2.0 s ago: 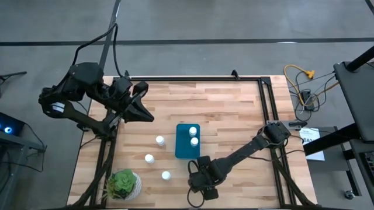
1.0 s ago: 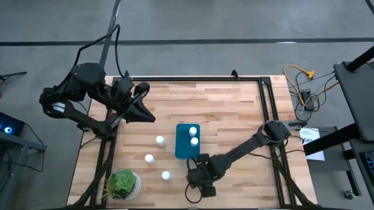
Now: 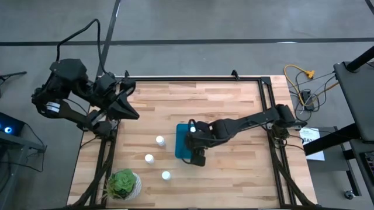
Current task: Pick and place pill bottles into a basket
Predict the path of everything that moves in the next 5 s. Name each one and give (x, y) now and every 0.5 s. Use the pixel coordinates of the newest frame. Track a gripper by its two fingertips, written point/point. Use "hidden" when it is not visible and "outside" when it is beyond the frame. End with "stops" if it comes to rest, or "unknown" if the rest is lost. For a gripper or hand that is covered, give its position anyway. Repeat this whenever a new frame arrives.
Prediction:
robot's left gripper: (139, 117)/(139, 117) (144, 119)/(144, 119) (145, 119)/(145, 119) (144, 119)/(144, 119) (144, 119)/(144, 119) (145, 119)/(145, 119) (145, 119)/(145, 119) (129, 131)/(129, 131) (121, 138)/(121, 138) (113, 148)/(113, 148) (118, 149)/(115, 151)
robot's right gripper: (191, 150)/(192, 144) (190, 150)/(190, 144) (188, 151)/(187, 145) (188, 151)/(188, 146) (190, 153)/(190, 147) (190, 154)/(190, 145) (185, 154)/(184, 145) (180, 143)/(182, 133) (177, 119)/(183, 112) (180, 94)/(188, 90) (187, 83)/(195, 79)

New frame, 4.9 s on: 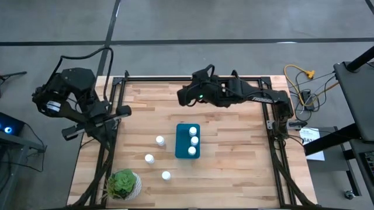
robot's left gripper: (113, 150)/(111, 151) (140, 150)/(127, 158) (150, 135)/(144, 146) (149, 132)/(147, 142) (157, 129)/(157, 140) (161, 129)/(161, 140) (160, 127)/(160, 138) (159, 129)/(159, 139) (158, 131)/(158, 141) (161, 134)/(161, 144) (161, 134)/(161, 144)
robot's right gripper: (184, 86)/(192, 82) (197, 77)/(205, 72) (199, 77)/(207, 72) (199, 77)/(207, 72) (206, 67)/(215, 61) (205, 69)/(214, 63) (238, 55)/(247, 52) (242, 57)/(251, 53) (235, 63)/(244, 60) (240, 58)/(248, 55) (239, 59)/(247, 55)

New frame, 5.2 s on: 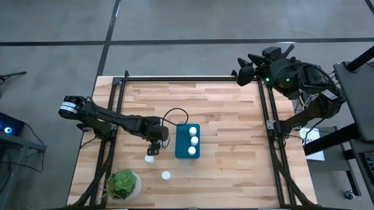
white pill bottle: (162, 141) (162, 141) (163, 141) (165, 138) (168, 135) (171, 132) (176, 132) (180, 131) stops
robot's left gripper: (160, 134)/(160, 144) (161, 135)/(160, 144) (161, 136)/(161, 143) (162, 136)/(162, 141) (165, 130)/(165, 136) (170, 128)/(170, 134) (179, 128)/(178, 134) (182, 124)/(181, 130) stops

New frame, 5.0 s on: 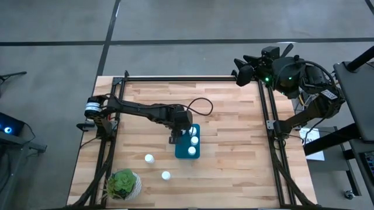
robot's left gripper: (182, 125)/(182, 131) (180, 127)/(180, 133) (181, 126)/(181, 134) (181, 122)/(181, 131) (170, 119)/(170, 129) (158, 137)/(155, 147) (154, 146)/(150, 156) (150, 153)/(147, 162) stops

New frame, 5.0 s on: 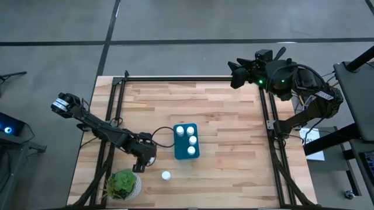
white pill bottle: (151, 159) (151, 158) (153, 152) (160, 145) (171, 141) (176, 140) (181, 140) (183, 140) (183, 141) stops
robot's left gripper: (151, 154)/(150, 162) (149, 154)/(148, 160) (153, 148)/(152, 154) (159, 139)/(158, 145) (172, 138)/(171, 143) (177, 135)/(176, 141) (182, 136)/(181, 142) (184, 136)/(183, 142) (183, 138)/(182, 143) (183, 135)/(181, 144) (182, 129)/(180, 139)

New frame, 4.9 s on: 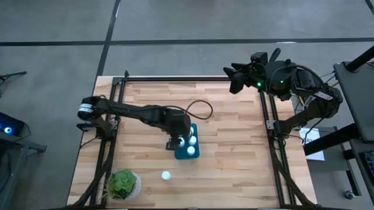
robot's left gripper: (183, 130)/(181, 140) (176, 131)/(173, 141) (166, 150)/(161, 160) (167, 160)/(163, 170) (170, 162)/(168, 173) (165, 172)/(164, 182) (166, 170)/(165, 180) (166, 170)/(165, 180) (165, 169)/(166, 179) (167, 170)/(168, 180) (168, 173)/(169, 182)
robot's right gripper: (224, 68)/(231, 65) (224, 68)/(231, 64) (224, 68)/(231, 64) (224, 68)/(231, 64) (223, 70)/(230, 66) (222, 72)/(228, 68) (221, 76)/(227, 72) (218, 79)/(224, 75) (215, 80)/(221, 77) stops

